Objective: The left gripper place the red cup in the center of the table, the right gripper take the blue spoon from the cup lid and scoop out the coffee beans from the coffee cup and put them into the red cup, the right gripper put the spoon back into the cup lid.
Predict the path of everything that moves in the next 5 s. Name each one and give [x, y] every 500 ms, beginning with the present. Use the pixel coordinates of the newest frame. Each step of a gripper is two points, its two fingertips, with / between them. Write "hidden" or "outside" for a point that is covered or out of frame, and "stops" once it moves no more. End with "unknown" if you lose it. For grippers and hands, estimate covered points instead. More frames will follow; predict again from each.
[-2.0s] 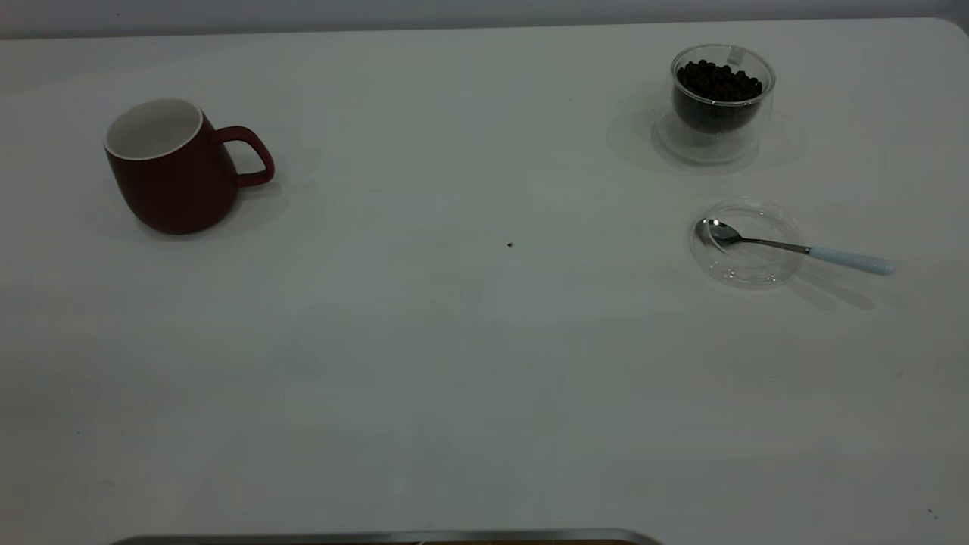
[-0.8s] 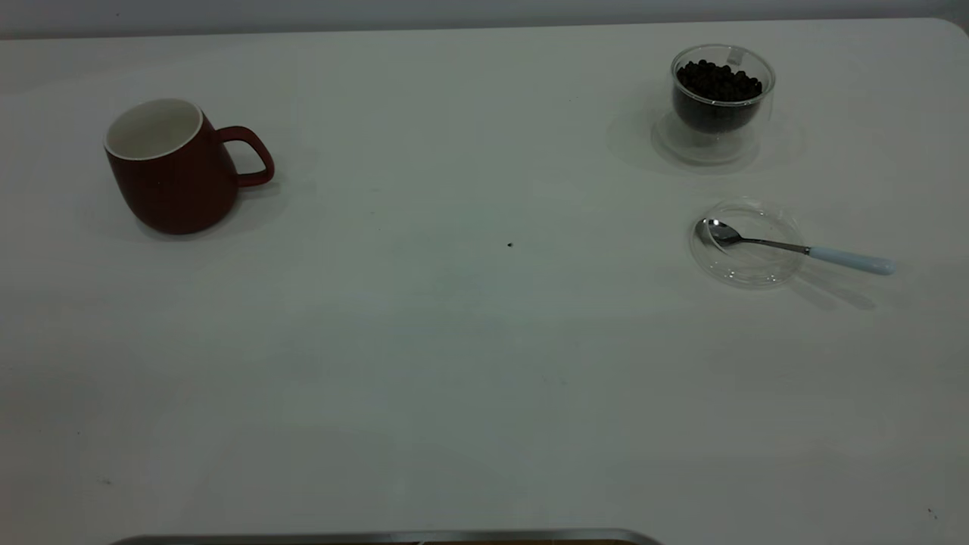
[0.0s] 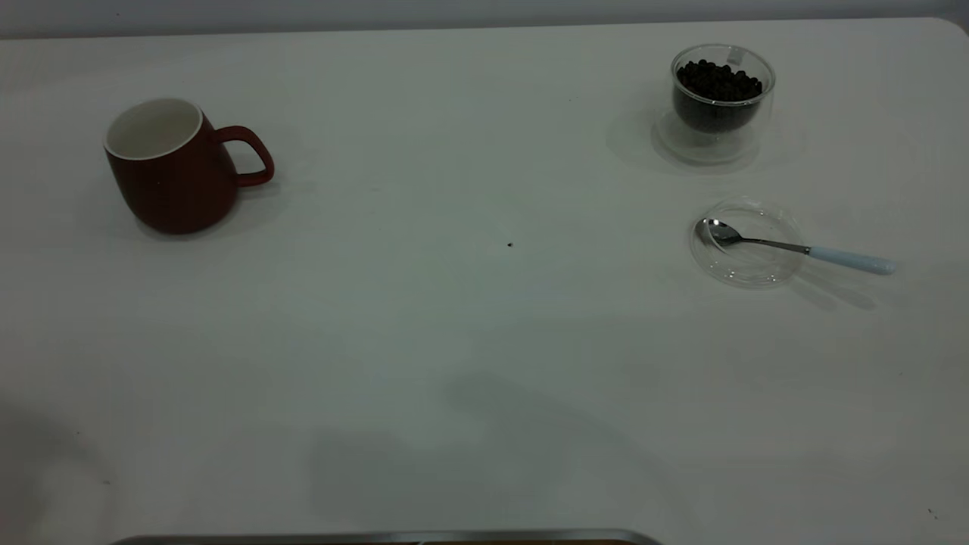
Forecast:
red cup: [183, 167] [183, 167] [183, 167] [183, 167] [199, 165] [302, 153] [425, 144] [431, 143] stops
robot's left gripper: outside outside outside [30, 111]/[32, 164] [97, 115]/[96, 167] [225, 106]/[218, 159] [367, 77]/[364, 135] outside outside outside outside

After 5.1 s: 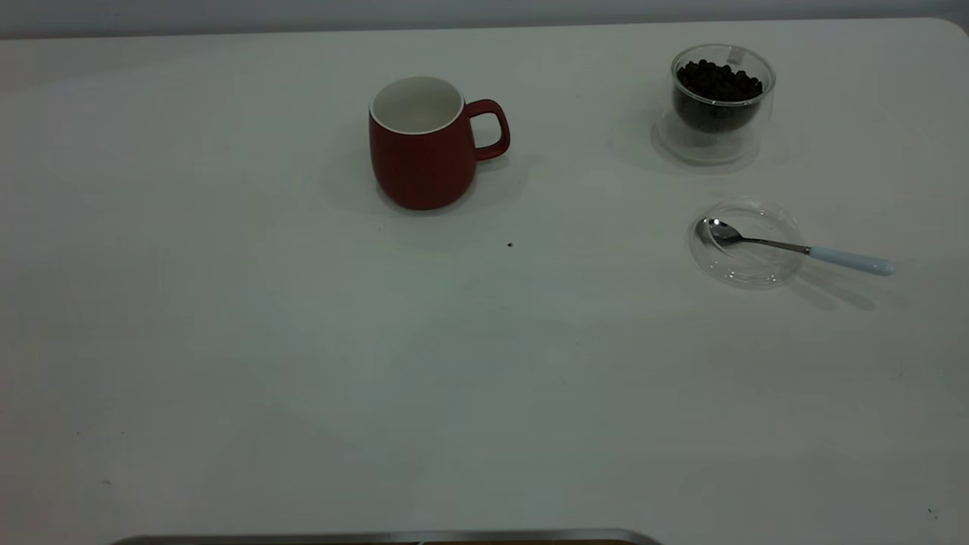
robot's right gripper: outside outside outside outside outside outside outside outside [963, 32]/outside [920, 151]/[945, 219] [873, 239]/[895, 302]

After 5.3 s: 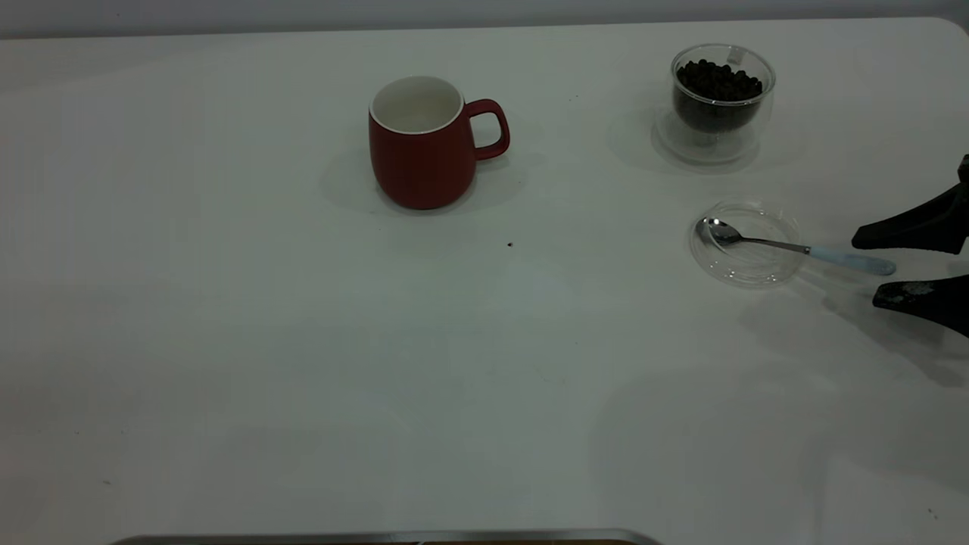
blue-handled spoon: [796, 247] [796, 247] [796, 243] [794, 234] [808, 225] [848, 153] [844, 73] [832, 67] [814, 77] [803, 77] [813, 71]
glass cup of coffee beans: [719, 100] [719, 100] [719, 100] [719, 100] [719, 100] [719, 100] [719, 100] [732, 99] [742, 98] stops
small portion of coffee beans: [724, 82] [724, 82] [724, 82] [724, 82] [724, 82] [724, 82] [724, 82] [736, 80] [744, 79] stops
robot's right gripper: [862, 240]/[880, 298] [855, 248]/[872, 302] [855, 256]/[866, 292] [856, 257]/[860, 270] [866, 247]/[870, 257] [919, 177]/[924, 188] [908, 75]/[915, 83] [875, 61]/[885, 67] [857, 76]/[866, 83] [846, 85]/[853, 94] [860, 86]/[864, 98]

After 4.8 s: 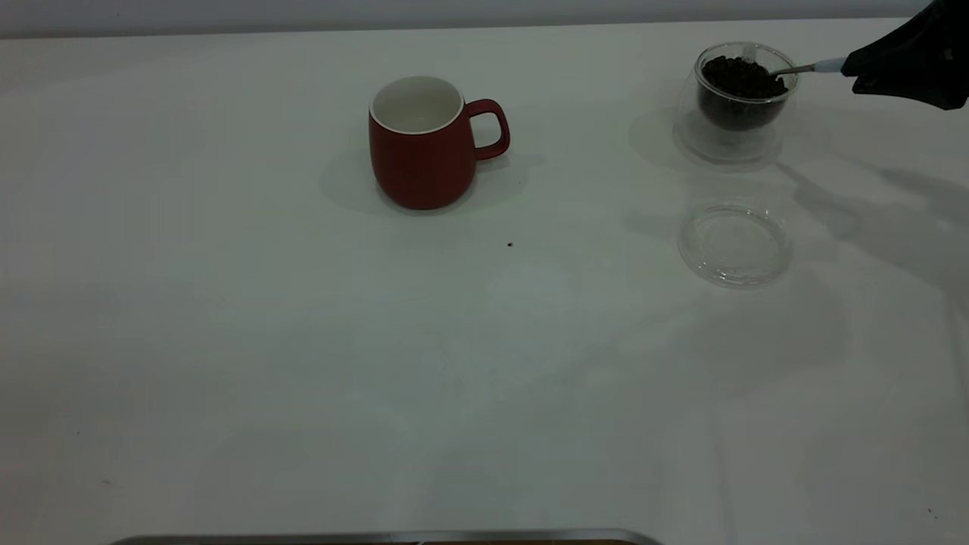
blue-handled spoon: [810, 68] [816, 74] [828, 53] [824, 45] [816, 33] [795, 5] [715, 7] [610, 21] [546, 23] [524, 43] [512, 59]
small portion of coffee beans: [740, 74] [743, 71] [756, 50] [750, 40] [746, 33] hidden [636, 5] [531, 18] [469, 27] [450, 50] [439, 71]
single coffee bean: hidden hidden [751, 41] [746, 31] [742, 24] hidden hidden [510, 60] [388, 271] [331, 314] [301, 336]
robot's right gripper: [857, 73]/[863, 84] [866, 79]/[869, 92] [883, 60]/[884, 73] [881, 53]/[882, 67] [878, 41]/[878, 55] [873, 11]/[872, 26] [784, 21]/[785, 35] [682, 26]/[683, 40] [614, 19]/[618, 33] [587, 35]/[592, 48] [579, 54]/[585, 65]

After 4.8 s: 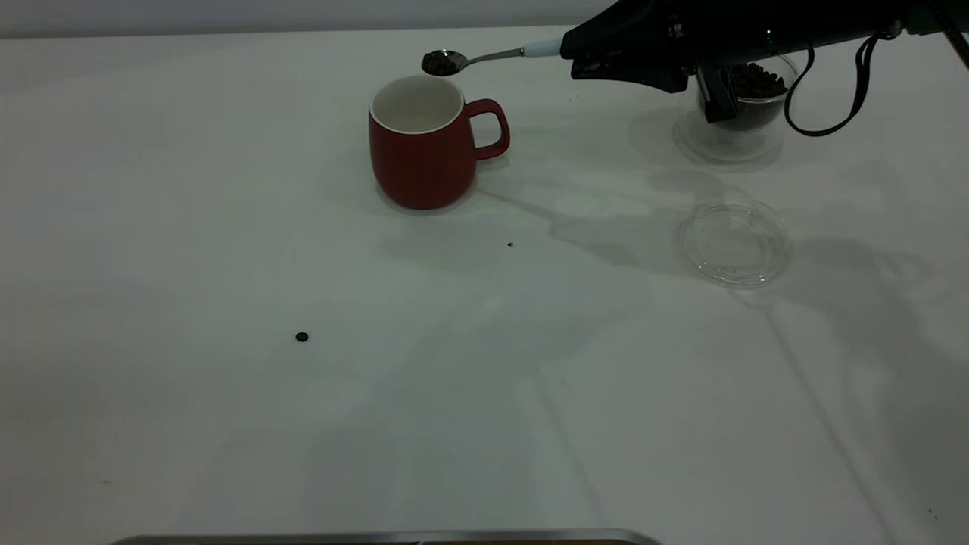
blue-handled spoon: [513, 53] [510, 65] [507, 78] [502, 76] [494, 15] [602, 5] [720, 88] [805, 150] [814, 202] [795, 220] [787, 226]
small portion of coffee beans: [441, 62] [437, 80] [433, 98] [430, 112] hidden hidden hidden hidden hidden hidden hidden
robot's right gripper: [579, 50]/[585, 62] [572, 49]/[578, 60] [548, 77]/[555, 87] [560, 90]/[568, 92] [559, 38]/[566, 42] outside [777, 101]/[784, 114] [868, 154]/[874, 167] [874, 208]/[881, 220] [852, 219]/[858, 232] [840, 234]/[845, 246]

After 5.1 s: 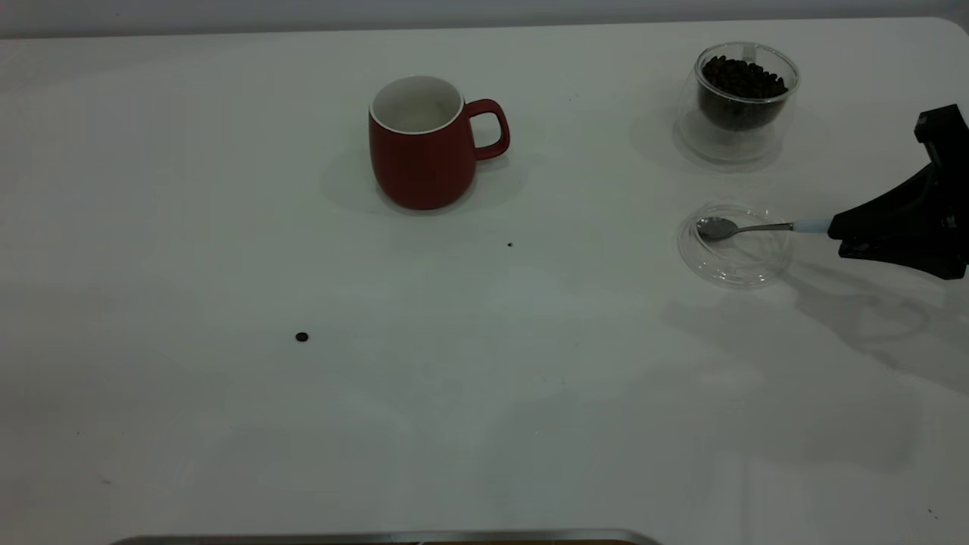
blue-handled spoon: [786, 227] [786, 230] [782, 235] [780, 241] [779, 246] stops
robot's right gripper: [840, 234]/[845, 246] [842, 238]/[848, 249] [840, 243]/[850, 259] [831, 257]/[845, 280] [828, 255]/[848, 290] [834, 270]/[868, 324] [952, 110]/outside outside outside outside outside

